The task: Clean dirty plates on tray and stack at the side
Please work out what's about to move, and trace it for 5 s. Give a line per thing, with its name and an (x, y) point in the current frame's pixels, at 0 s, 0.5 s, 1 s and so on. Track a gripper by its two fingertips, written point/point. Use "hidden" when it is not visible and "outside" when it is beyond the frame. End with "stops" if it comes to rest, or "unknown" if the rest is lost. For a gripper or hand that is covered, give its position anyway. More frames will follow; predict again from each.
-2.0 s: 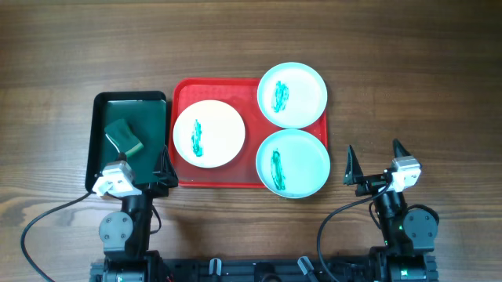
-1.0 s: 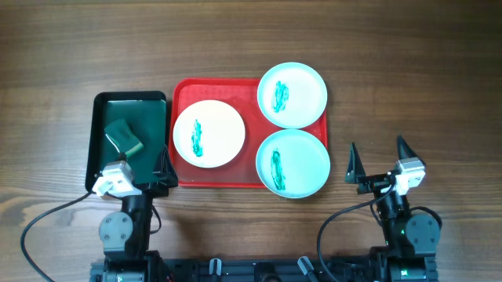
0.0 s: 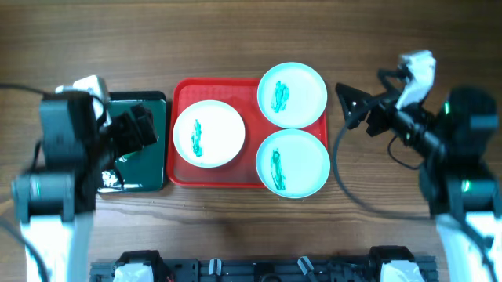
robot's left gripper: (102, 128)/(147, 112) (145, 132)/(180, 118) (108, 132)/(139, 112) (112, 129)/(135, 113) (115, 142)/(129, 130) (121, 141)/(128, 135) (126, 142)/(126, 141) (121, 145)/(133, 136) (125, 149)/(140, 138) (123, 136)/(135, 128) (131, 137)/(132, 137)
robot's right gripper: (335, 79)/(375, 67) (299, 84)/(328, 87) (240, 120)/(248, 119) (240, 131)/(241, 131) (240, 128)/(240, 128) stops

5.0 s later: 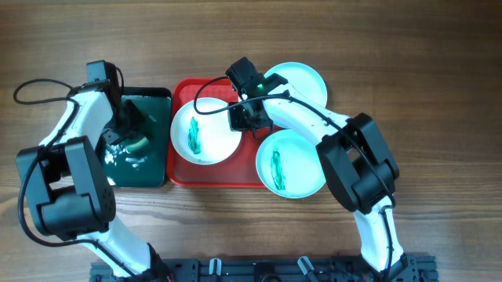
green sponge: (133, 139) (159, 138) (185, 138) (206, 138) (207, 136) (209, 131) (214, 139) (213, 146) (215, 147) (216, 148) (211, 137)
white plate: (206, 131) (210, 130) (215, 129) (218, 128) (217, 129) (216, 129) (215, 132) (215, 134) (216, 133) (217, 132) (216, 128)
robot's left gripper: (131, 137)/(132, 137) (127, 128)/(127, 128) (177, 107)/(177, 107) (207, 131)/(207, 131) (223, 137)/(223, 137) (193, 138)/(193, 138) (205, 122)/(205, 122) (214, 142)/(214, 142) (200, 126)/(200, 126) (214, 147)/(215, 147) (198, 132)/(198, 132)
robot's right gripper: (239, 127)/(239, 127) (239, 127)/(239, 127) (251, 124)/(251, 124) stops

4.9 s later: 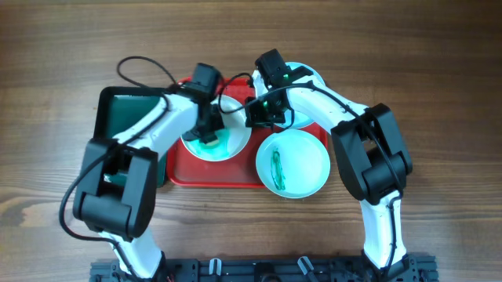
green sponge: (209, 138) (221, 133) (216, 130) (218, 138) (213, 134) (193, 118) (178, 105) stops
white plate: (217, 128) (216, 129) (215, 130) (215, 131) (220, 123) (226, 108) (233, 95) (229, 100) (299, 84) (359, 107) (370, 118)
robot's left gripper: (206, 132)/(206, 132) (233, 136)/(233, 136) (198, 128)/(198, 128) (228, 123)/(229, 123) (177, 111)/(177, 111) (176, 99)/(176, 99) stops
robot's right gripper: (247, 126)/(248, 126) (247, 127)/(247, 127) (247, 127)/(247, 127) (247, 127)/(247, 127) (250, 130)/(250, 130) (263, 102)/(263, 102) (251, 91)/(252, 91) (252, 90)/(252, 90) (319, 81)/(320, 81) (406, 122)/(407, 122) (382, 138)/(390, 144)

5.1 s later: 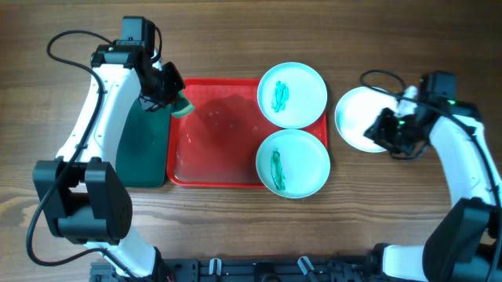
green sponge: (180, 105) (181, 105) (182, 105) (182, 105) (182, 105) (182, 106) (186, 119) (194, 145) (214, 145) (217, 151) (215, 139)
mint green plate: (293, 164) (293, 164) (293, 164) (273, 156) (239, 144) (223, 138) (219, 137) (215, 137) stops
robot's left gripper: (176, 98)/(176, 98) (178, 99)/(178, 99) (178, 98)/(178, 98) (178, 98)/(178, 98) (178, 98)/(178, 98) (178, 98)/(178, 98) (180, 102)/(180, 102) (194, 140)/(194, 140) (218, 140)/(219, 140) (221, 147)/(221, 147) (207, 133)/(207, 133)
robot's right gripper: (367, 135)/(376, 141) (324, 162)/(334, 164) (324, 160)/(334, 162) (327, 164)/(327, 164) (278, 146)/(279, 146) (250, 137)/(260, 140) (247, 140)/(249, 140) stops

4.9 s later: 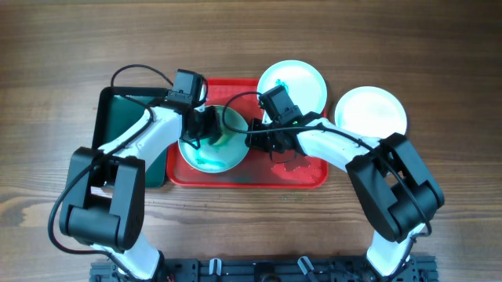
green sponge: (217, 136) (204, 153) (199, 144) (221, 140) (234, 146) (217, 137) (225, 152) (216, 141) (225, 152) (210, 130) (196, 109)
mint green plate: (214, 139) (214, 142) (215, 137) (215, 138) (216, 138) (216, 138) (214, 143) (214, 140) (216, 141) (235, 132) (254, 123)
robot's left gripper: (214, 130)/(214, 130) (208, 150)/(208, 150) (201, 140)/(201, 140) (219, 125)/(220, 125) (242, 145)/(242, 145) (201, 130)/(201, 130) (241, 146)/(241, 146) (192, 138)/(192, 138) (236, 143)/(236, 143) (179, 141)/(179, 141) (188, 97)/(188, 97)
robot's right gripper: (247, 142)/(247, 142) (246, 143)/(246, 143) (246, 142)/(247, 142) (247, 141)/(247, 141) (248, 141)/(248, 142) (247, 141)/(247, 141) (247, 143)/(247, 143) (246, 142)/(246, 142) (246, 143)/(246, 143) (244, 144)/(244, 144) (282, 133)/(282, 133)

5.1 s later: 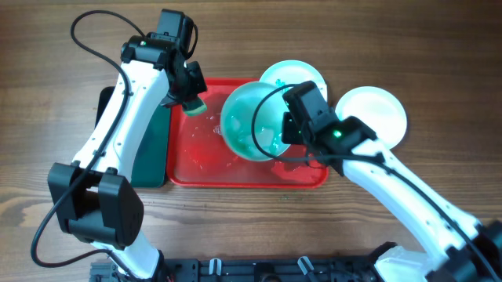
green sponge: (193, 104) (194, 104) (195, 104) (191, 103) (193, 104) (195, 109) (198, 120) (199, 127) (199, 128) (190, 121) (192, 120)
mint green plate: (257, 121) (260, 107) (273, 90) (227, 134) (226, 142) (223, 144) (215, 134) (209, 129) stops
robot's left gripper: (189, 95)/(189, 95) (189, 94)/(189, 94) (190, 94)/(190, 94) (190, 94)/(190, 94) (189, 94)/(189, 94) (189, 94)/(189, 94) (189, 94)/(189, 94) (203, 119)/(204, 119) (201, 123)/(201, 123) (182, 114)/(182, 114) (189, 128)/(189, 128)
robot's right gripper: (295, 120)/(295, 120) (298, 106)/(298, 106) (296, 88)/(296, 88) (255, 116)/(255, 116) (247, 128)/(262, 126) (232, 124)/(242, 117) (243, 129)/(243, 129) (243, 129)/(243, 129) (240, 131)/(241, 131) (244, 129)/(244, 129) (244, 128)/(244, 129)

